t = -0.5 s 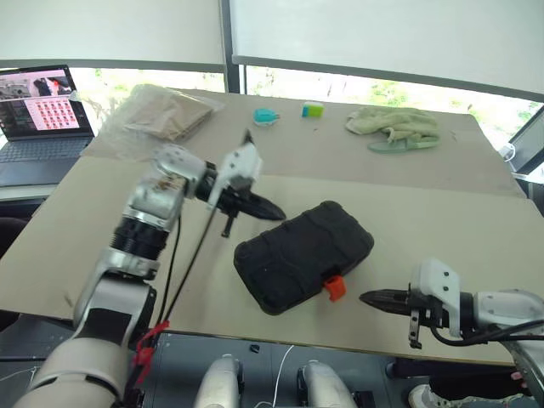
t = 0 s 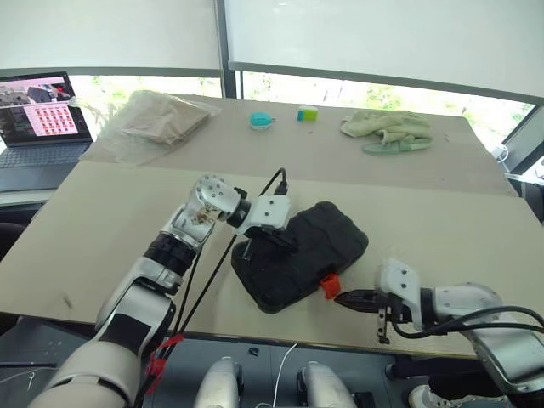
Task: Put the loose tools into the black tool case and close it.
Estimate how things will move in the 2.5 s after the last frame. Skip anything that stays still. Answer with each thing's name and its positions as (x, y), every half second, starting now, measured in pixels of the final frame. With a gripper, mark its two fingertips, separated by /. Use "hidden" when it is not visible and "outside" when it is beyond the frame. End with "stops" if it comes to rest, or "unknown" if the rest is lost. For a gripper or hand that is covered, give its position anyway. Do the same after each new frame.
right gripper: (334, 300)/(335, 298) (323, 296)/(325, 293) (324, 298)/(324, 295) (326, 303)/(327, 300) (320, 291)/(322, 289) (318, 283)/(320, 280)

